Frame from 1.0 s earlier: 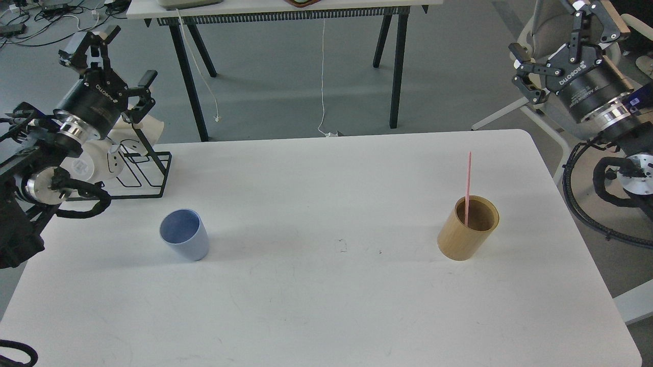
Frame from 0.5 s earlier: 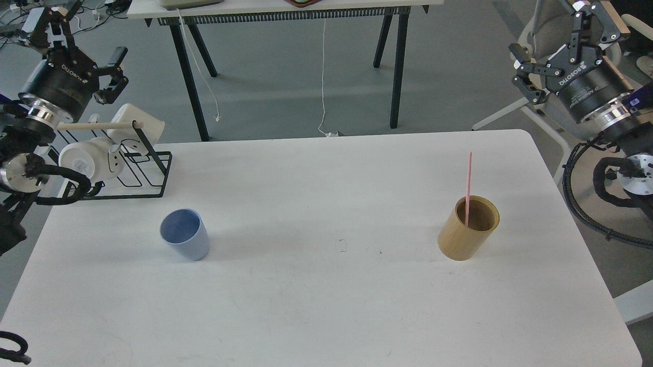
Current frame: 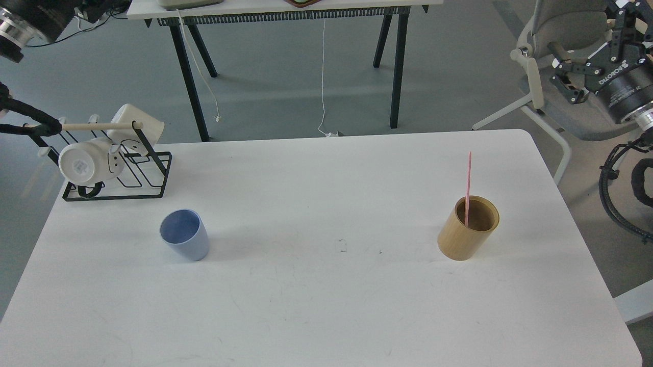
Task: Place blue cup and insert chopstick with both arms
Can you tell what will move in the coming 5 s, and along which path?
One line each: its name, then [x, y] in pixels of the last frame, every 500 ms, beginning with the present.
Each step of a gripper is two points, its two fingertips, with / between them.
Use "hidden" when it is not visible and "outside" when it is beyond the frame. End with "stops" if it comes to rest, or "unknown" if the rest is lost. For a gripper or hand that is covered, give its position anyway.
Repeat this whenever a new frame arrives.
blue cup: [185, 234] [185, 234] [185, 234] [185, 234] [185, 234] [198, 222] [276, 183] [315, 218] [330, 221] stops
robot's left gripper: outside [192, 91]/[159, 81] [167, 215]/[137, 193] [178, 220]/[149, 202] [173, 222]/[172, 222] [176, 211]/[176, 211] [264, 162]/[264, 162] [309, 200]/[309, 200] [324, 202]/[322, 200] [323, 200]/[315, 192] [328, 102]/[303, 114]
robot's right gripper: outside/[557, 41] [616, 29]/[572, 72] [619, 34]/[575, 76] [618, 42]/[575, 83] [621, 47]/[578, 87] [620, 51]/[577, 92] outside/[635, 74] outside outside outside outside/[641, 93]

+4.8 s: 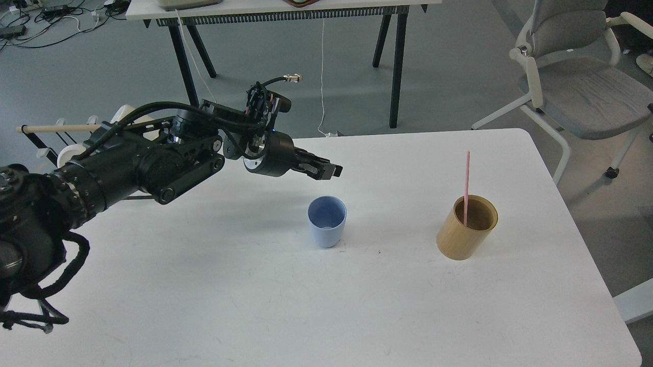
pink chopstick: [467, 200] [467, 200] [467, 200] [467, 200] [464, 202] [472, 190] [461, 117] [375, 116] [331, 161] [328, 183] [317, 198]
robot's left gripper: [341, 173]/[314, 159] [240, 20]/[246, 62] [209, 16]/[229, 60] [214, 34]/[233, 76] [217, 40]/[236, 82] [217, 41]/[236, 83] [221, 57]/[238, 97] [204, 89]/[220, 126] [203, 93]/[219, 129] stops
robot's right gripper: outside [568, 64]/[572, 91] [484, 160]/[511, 147] [434, 171]/[452, 165] [444, 175]/[449, 173] [456, 167]/[456, 167] [494, 49]/[494, 49] [343, 81]/[343, 81] [317, 132]/[317, 132] [313, 156]/[319, 150] [305, 168]/[329, 144]

